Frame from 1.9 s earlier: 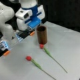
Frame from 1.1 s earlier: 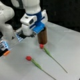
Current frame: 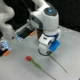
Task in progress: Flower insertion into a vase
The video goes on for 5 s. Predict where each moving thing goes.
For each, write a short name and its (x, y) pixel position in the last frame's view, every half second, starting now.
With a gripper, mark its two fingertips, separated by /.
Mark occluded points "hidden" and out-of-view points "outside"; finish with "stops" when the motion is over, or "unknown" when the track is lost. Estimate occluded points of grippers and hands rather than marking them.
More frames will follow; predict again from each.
red tulip with green stem: (52, 58) (52, 58) (52, 58) (52, 58) (52, 58) (52, 58) (52, 58) (51, 59) (50, 57) (49, 52) (48, 46)
gripper: (48, 52)/(54, 45) (48, 54)/(54, 47) (48, 56)/(54, 49) (49, 59)/(55, 52) (50, 61)/(56, 54) (51, 64)/(57, 57) (51, 64)/(56, 58) (52, 62)/(54, 61) (53, 60)/(54, 60) (52, 54)/(52, 54) (50, 49)/(51, 49)

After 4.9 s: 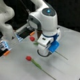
red tulip with green stem: (48, 48) (46, 40) (43, 35) (41, 28) (38, 22) (35, 17) (35, 13) (32, 12) (29, 13) (26, 13) (26, 11)
gripper: (51, 50)/(51, 50) (48, 43)/(48, 43) (46, 37)/(46, 37) (44, 31)/(44, 31) (40, 23)/(40, 23) (37, 19)/(38, 19) (38, 15)/(38, 15) (35, 14)/(35, 14) (31, 15)/(31, 15) (27, 16)/(27, 15) (29, 14)/(29, 14)

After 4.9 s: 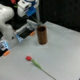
red tulip with green stem: (25, 11) (28, 11) (29, 11) (29, 11) (30, 13) (32, 16) (34, 19) (37, 23) stops
gripper: (28, 14)/(28, 14) (32, 15)/(32, 15) (30, 15)/(31, 15) (30, 14)/(30, 14) (32, 17)/(32, 17) (35, 20)/(35, 20) (36, 22)/(37, 22) (36, 24)/(40, 22) (35, 28)/(43, 24) (36, 33)/(44, 28) (30, 41)/(39, 35)

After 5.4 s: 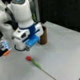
red tulip with green stem: (42, 69) (42, 69) (42, 69) (42, 69) (42, 69) (42, 69) (42, 69) (42, 68) (41, 65) (40, 59) (39, 50)
gripper: (29, 50)/(38, 43) (30, 58)/(38, 50) (32, 67)/(40, 59) (35, 71)/(43, 63) (37, 74)/(44, 66) (38, 75)/(45, 66) (40, 73)/(45, 67) (42, 71)/(43, 69) (41, 68)/(42, 67) (39, 59)/(40, 59) (38, 49)/(39, 48)

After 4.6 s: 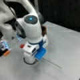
red tulip with green stem: (40, 57) (39, 48) (39, 42) (39, 35) (37, 25) (35, 20) (33, 15) (31, 14) (28, 15) (29, 15) (29, 15)
gripper: (39, 57)/(39, 56) (38, 47)/(39, 47) (38, 42)/(38, 42) (38, 36)/(38, 36) (36, 25)/(37, 25) (34, 20)/(35, 20) (33, 15)/(33, 15) (31, 14)/(32, 14) (27, 16)/(28, 15) (28, 16)/(29, 16) (28, 16)/(29, 16)

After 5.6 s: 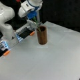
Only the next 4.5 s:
red tulip with green stem: (29, 15) (30, 14) (32, 14) (33, 15) (33, 15) (33, 16) (33, 16) (33, 16) (34, 24) (34, 24)
gripper: (28, 16)/(28, 15) (28, 14)/(28, 14) (31, 15)/(32, 15) (32, 16)/(33, 16) (32, 16)/(32, 16) (32, 17)/(32, 16) (32, 17)/(33, 17) (33, 17)/(33, 17) (33, 18)/(37, 16) (32, 18)/(40, 13)

